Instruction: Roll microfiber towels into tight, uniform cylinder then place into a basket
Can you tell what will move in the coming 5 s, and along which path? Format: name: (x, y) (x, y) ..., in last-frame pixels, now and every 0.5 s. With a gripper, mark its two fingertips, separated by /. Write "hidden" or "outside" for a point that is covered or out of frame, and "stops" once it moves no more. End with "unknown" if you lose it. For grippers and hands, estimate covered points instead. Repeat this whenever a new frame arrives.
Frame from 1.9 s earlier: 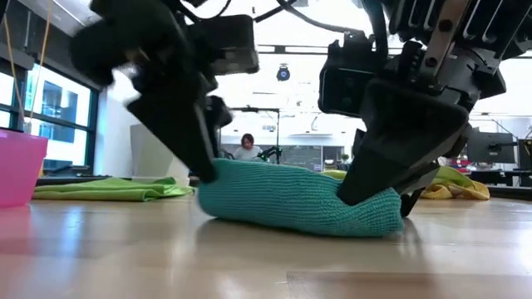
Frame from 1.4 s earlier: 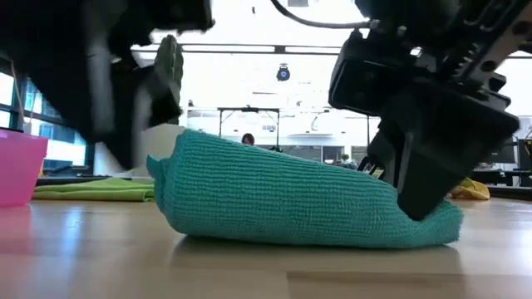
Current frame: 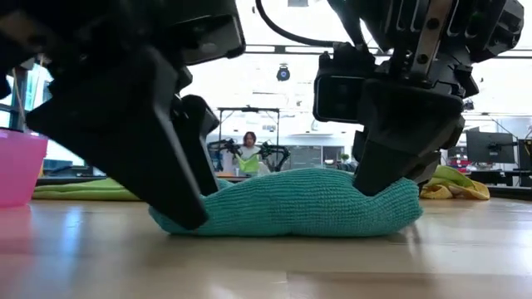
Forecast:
teal microfiber towel: (288, 204) (274, 211) (259, 210) (253, 210) (252, 210) (250, 211) (247, 214) (243, 217) (244, 215) (248, 210) (252, 204)
left gripper: (196, 226)/(213, 199) (198, 223)/(194, 202) (176, 224)/(183, 204) (168, 224)/(178, 204) (168, 223)/(177, 204) (169, 222)/(178, 203) (170, 222)/(179, 203) (170, 222)/(179, 203) (171, 198)/(185, 192) (173, 158)/(194, 173) (170, 132)/(199, 159)
right gripper: (366, 194)/(369, 184) (367, 195)/(371, 185) (413, 203)/(384, 178) (412, 179)/(374, 163) (441, 133)/(373, 124) (447, 137)/(368, 121) (420, 182)/(354, 152) (392, 228)/(340, 183) (380, 243)/(343, 198) (379, 239)/(357, 202) (375, 230)/(367, 203)

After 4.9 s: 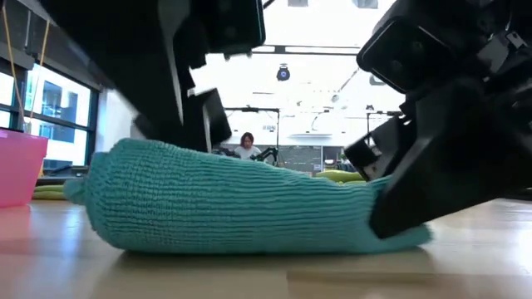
teal microfiber towel: (251, 205) (255, 201) (259, 197) (266, 198) (277, 203) (289, 209) (304, 211) (318, 217) (321, 216) (334, 216) (352, 217)
left gripper: (174, 126)/(201, 158) (153, 153)/(191, 163) (132, 181)/(180, 169) (132, 201)/(176, 177) (163, 211)/(182, 189) (195, 221)/(189, 201) (228, 220)/(208, 204) (247, 215)/(224, 202) (254, 209)/(229, 198) (248, 191)/(232, 184) (243, 167)/(242, 161)
right gripper: (378, 235)/(368, 205) (360, 209)/(361, 194) (342, 182)/(354, 183) (359, 155)/(365, 165) (431, 129)/(402, 137) (503, 102)/(439, 110) (513, 159)/(420, 142) (502, 230)/(407, 195) (451, 231)/(406, 204) (455, 231)/(431, 208) (491, 233)/(463, 210)

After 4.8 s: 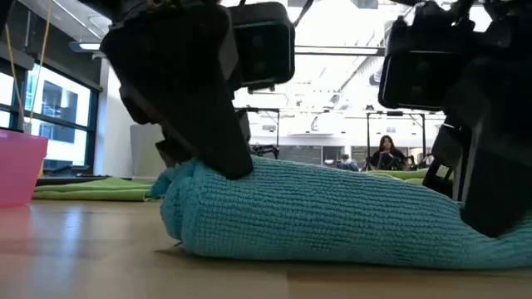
teal microfiber towel: (347, 218) (359, 216) (371, 215) (376, 214) (378, 213) (379, 213) (381, 216) (384, 220) (381, 221) (371, 219) (370, 210)
left gripper: (240, 177)/(233, 172) (248, 152)/(255, 145) (256, 126)/(277, 117) (281, 114)/(292, 106) (276, 181)/(298, 149) (281, 170)/(304, 139) (285, 196)/(302, 158) (288, 237)/(296, 187) (299, 246)/(285, 207) (299, 237)/(274, 209) (312, 210)/(280, 199)
right gripper: (485, 234)/(457, 211) (501, 230)/(472, 210) (517, 226)/(486, 208) (523, 223)/(492, 207) (518, 221)/(488, 206) (517, 221)/(487, 206) (517, 221)/(487, 205) (517, 220)/(487, 205) (528, 213)/(485, 196) (530, 194)/(463, 180) (530, 101)/(471, 106)

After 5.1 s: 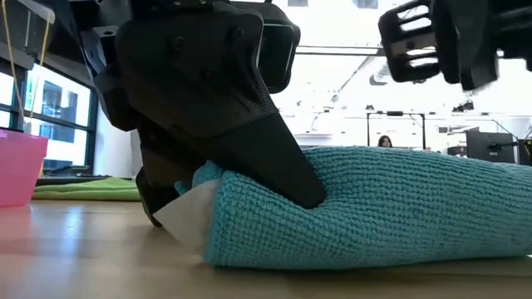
teal microfiber towel: (371, 208) (363, 210) (355, 211) (357, 206) (364, 197) (364, 200) (362, 206) (360, 212) (351, 216) (335, 218) (320, 218)
left gripper: (315, 204)/(282, 197) (315, 200)/(282, 194) (316, 196)/(282, 192) (288, 159)/(274, 148) (242, 101)/(260, 75) (241, 126)/(268, 101) (251, 173)/(281, 152) (259, 216)/(285, 192) (269, 234)/(273, 207) (269, 230)/(255, 209) (250, 237)/(237, 212)
right gripper: (530, 79)/(474, 88) (510, 142)/(459, 134) (490, 205)/(443, 180) (486, 226)/(449, 200) (494, 220)/(468, 202) (483, 213)/(463, 199) (467, 206)/(452, 194) (454, 200)/(442, 190) (447, 197)/(436, 188) (442, 161)/(415, 161) (445, 105)/(386, 119)

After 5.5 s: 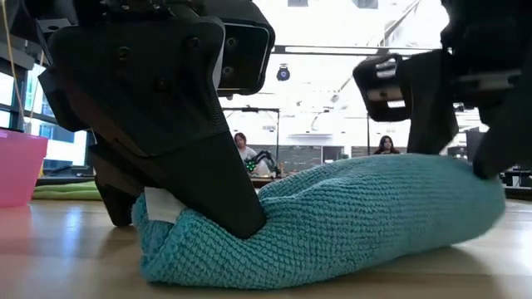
teal microfiber towel: (321, 219) (321, 218) (321, 219) (314, 223) (301, 228) (312, 227) (357, 217) (370, 212) (365, 212) (365, 212) (369, 215)
left gripper: (253, 235)/(239, 212) (254, 234)/(240, 212) (254, 234)/(241, 212) (256, 234)/(242, 211) (259, 233)/(244, 211) (262, 237)/(247, 212) (283, 186)/(267, 165) (289, 110)/(291, 100) (295, 146)/(287, 135) (353, 175)/(312, 157) (393, 228)/(339, 190)
right gripper: (481, 176)/(422, 159) (457, 152)/(402, 146) (502, 136)/(417, 153) (513, 179)/(416, 172) (467, 252)/(399, 194) (443, 235)/(415, 201) (499, 228)/(467, 206) (525, 225)/(490, 208) (517, 220)/(485, 205) stops

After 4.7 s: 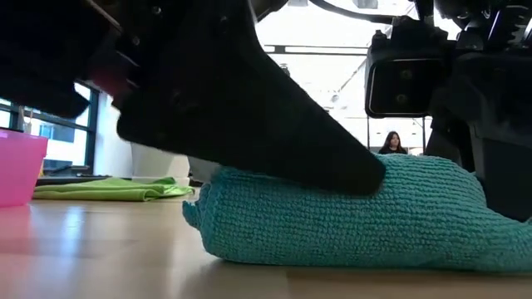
teal microfiber towel: (365, 213) (372, 217) (379, 213) (381, 212) hidden hidden hidden hidden hidden (5, 122) (3, 126)
pink plastic basket: (15, 168) (15, 168) (15, 168) (15, 168) (15, 168) (15, 168) (15, 168) (15, 168) (33, 168) (47, 169) (49, 169)
left gripper: (376, 187)/(322, 166) (404, 255)/(351, 206) (395, 244)/(357, 204) (396, 246)/(363, 206) outside outside outside outside outside (3, 132)/(15, 128) (5, 142)/(20, 137)
right gripper: (515, 220)/(484, 205) (514, 220)/(482, 205) (504, 220)/(477, 204) (517, 157)/(473, 169) (519, 73)/(465, 119) (499, 40)/(454, 89) (491, 35)/(447, 83) (485, 37)/(441, 83) stops

